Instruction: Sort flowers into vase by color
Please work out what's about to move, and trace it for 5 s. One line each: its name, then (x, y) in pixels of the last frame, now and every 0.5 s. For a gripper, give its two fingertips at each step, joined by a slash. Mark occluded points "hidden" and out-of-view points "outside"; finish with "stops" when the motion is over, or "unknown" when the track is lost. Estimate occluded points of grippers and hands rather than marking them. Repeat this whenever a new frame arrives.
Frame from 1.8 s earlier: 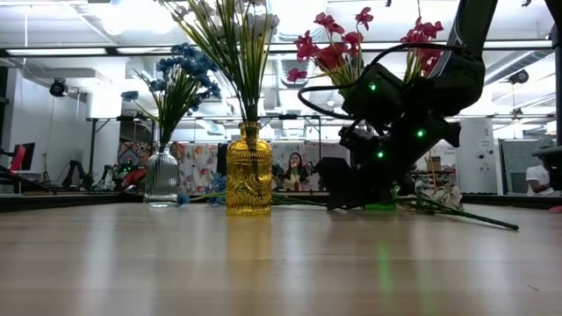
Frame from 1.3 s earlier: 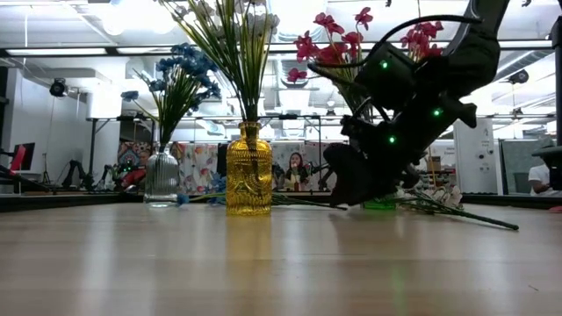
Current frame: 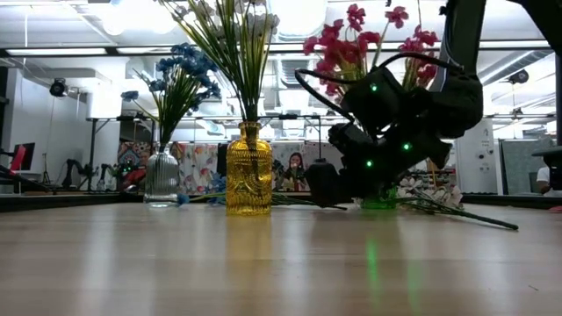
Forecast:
blue flower bunch: (253, 195) (253, 195) (253, 195) (249, 195) (249, 195) (247, 194) (276, 197) (300, 198) (325, 200) (325, 200) (329, 197)
robot's right gripper: (315, 196)/(331, 192) (317, 209)/(333, 207) (315, 212)/(331, 210) (298, 191)/(313, 187) (310, 210)/(322, 206) (318, 214)/(318, 214) (360, 206)/(360, 206) (417, 197)/(417, 197) (421, 194)/(425, 194) (340, 175)/(351, 174) (350, 216)/(357, 214)

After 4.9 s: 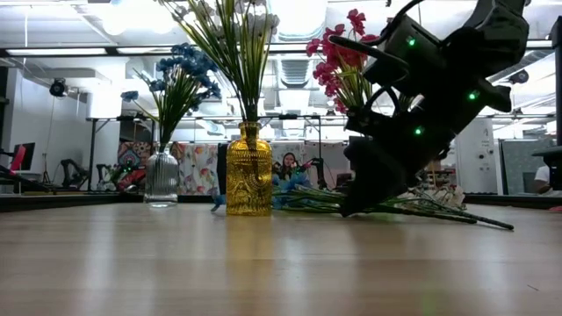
blue flower bunch: (325, 200) (344, 183) (375, 148) hidden hidden hidden hidden hidden hidden hidden hidden
white flower bunch: (430, 202) (446, 203) stops
robot's right gripper: (347, 216)/(357, 213) (362, 196)/(362, 196) (405, 151)/(406, 151) (506, 8)/(505, 9) outside outside outside outside outside outside outside

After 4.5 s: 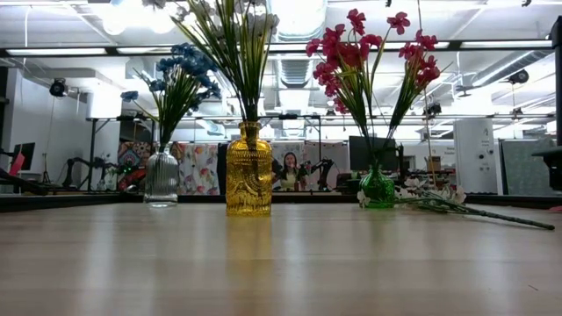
blue flower bunch: hidden hidden hidden (139, 31) (154, 42) (161, 52) (164, 61) (164, 67) (163, 76) (160, 90) (158, 90)
robot's left gripper: outside outside outside (136, 36)/(136, 36) (155, 41)/(155, 41) (165, 55)/(165, 55) (166, 65)/(167, 65) (168, 73)/(168, 73) (168, 88)/(168, 88) (165, 105)/(165, 105) (167, 103)/(170, 102)

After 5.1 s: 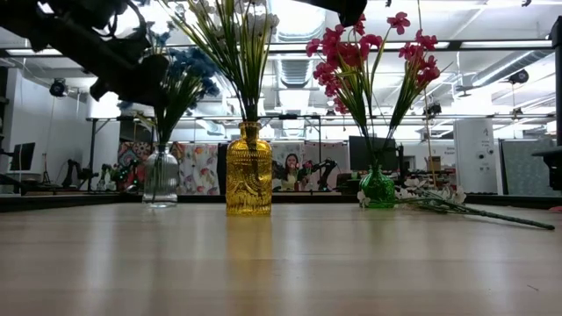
white flower bunch: (446, 203) (446, 203) (446, 203) (446, 203) (446, 203) (448, 203) (465, 203) (485, 203) (484, 203) (478, 200) (469, 197)
robot's left gripper: (164, 105)/(169, 104) (141, 108)/(151, 107) (102, 92)/(115, 85) (74, 73)/(86, 56) (93, 56)/(101, 36) (85, 57)/(92, 37) (89, 76)/(97, 58) (89, 72)/(95, 54) stops
robot's right gripper: outside outside outside (361, 39)/(365, 66) (453, 150)/(468, 150) (430, 185)/(453, 186) (462, 222)/(477, 221) outside (510, 172)/(525, 168) (504, 219)/(531, 214) (514, 223)/(518, 222)

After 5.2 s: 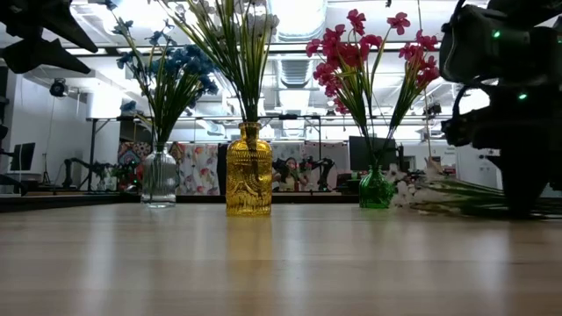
white flower bunch: (469, 195) (435, 157) (400, 63) (386, 31) (386, 18) (413, 9) (389, 4) (351, 3) (300, 4) (274, 11) (256, 22)
robot's left gripper: (89, 72)/(96, 54) (99, 61)/(106, 42) outside outside outside outside outside (62, 31)/outside (70, 40)/(39, 1) (75, 54)/(49, 18) (77, 57)/(52, 23)
robot's right gripper: (529, 223)/(529, 222) (482, 176)/(482, 176) (414, 72)/(413, 73) (394, 27)/(393, 27) outside outside outside outside outside outside outside

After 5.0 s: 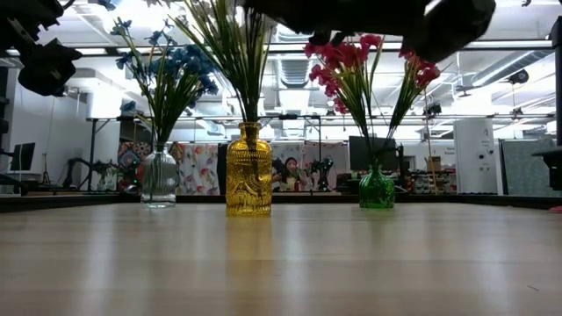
white flower bunch: (256, 22) (252, 37) (248, 53) (248, 75) (248, 86) stops
robot's left gripper: (77, 57)/(52, 23) (78, 59)/(55, 26) (81, 61)/(59, 29) (81, 61)/(58, 30) (81, 61)/(58, 30) (81, 61)/(58, 30) (81, 61)/(58, 29) (81, 61)/(58, 30) (85, 65)/(65, 35) (97, 58)/(82, 29) (103, 47)/(87, 15)
robot's right gripper: outside (246, 19)/(246, 19) (247, 35)/(247, 35) (241, 76)/(241, 77) (240, 83)/(241, 83) (238, 81)/(248, 81) (248, 78)/(263, 74) (305, 75)/(322, 62) outside outside outside

